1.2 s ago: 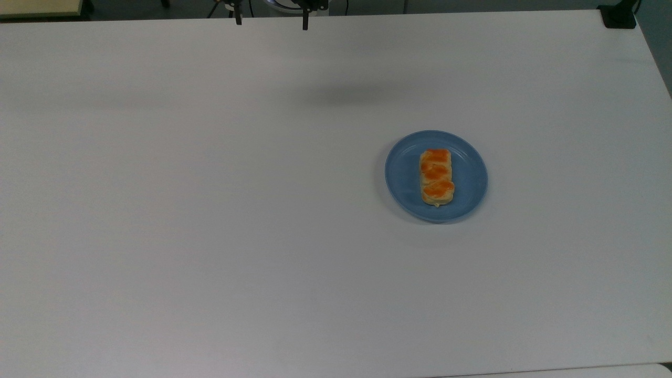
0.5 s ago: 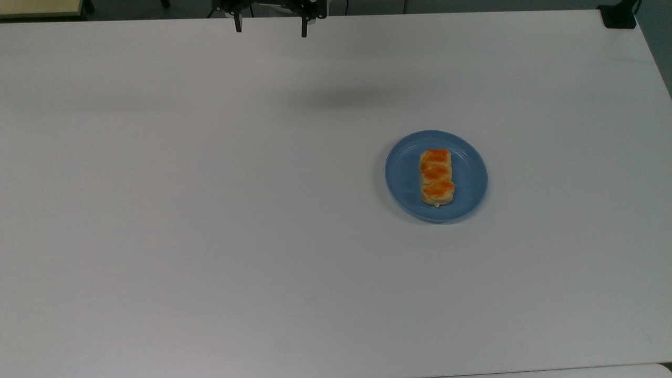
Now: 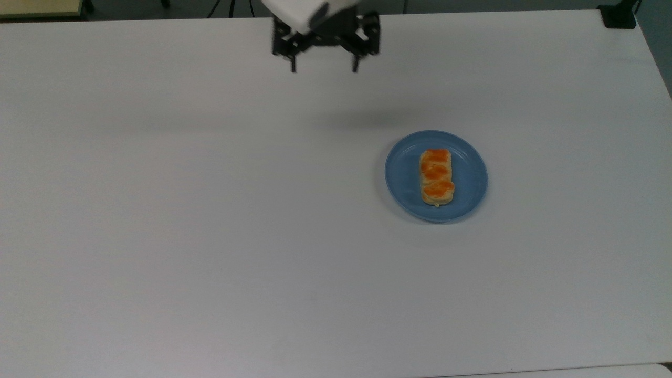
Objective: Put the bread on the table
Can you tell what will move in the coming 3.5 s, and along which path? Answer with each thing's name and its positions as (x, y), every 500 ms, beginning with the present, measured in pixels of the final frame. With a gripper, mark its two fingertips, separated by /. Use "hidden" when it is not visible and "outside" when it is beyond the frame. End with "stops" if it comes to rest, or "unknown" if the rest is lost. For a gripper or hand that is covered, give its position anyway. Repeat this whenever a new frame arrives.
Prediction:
bread: (437, 177) (437, 177) (437, 177) (440, 178) (420, 174) (378, 174) (303, 191) (298, 191)
gripper: (297, 70)/(352, 70) (386, 135)/(436, 136) (413, 167)/(458, 167) (425, 172)/(463, 172) (437, 176)/(451, 176) (360, 170)/(375, 169) (286, 189)/(312, 188) (268, 162)/(319, 162)

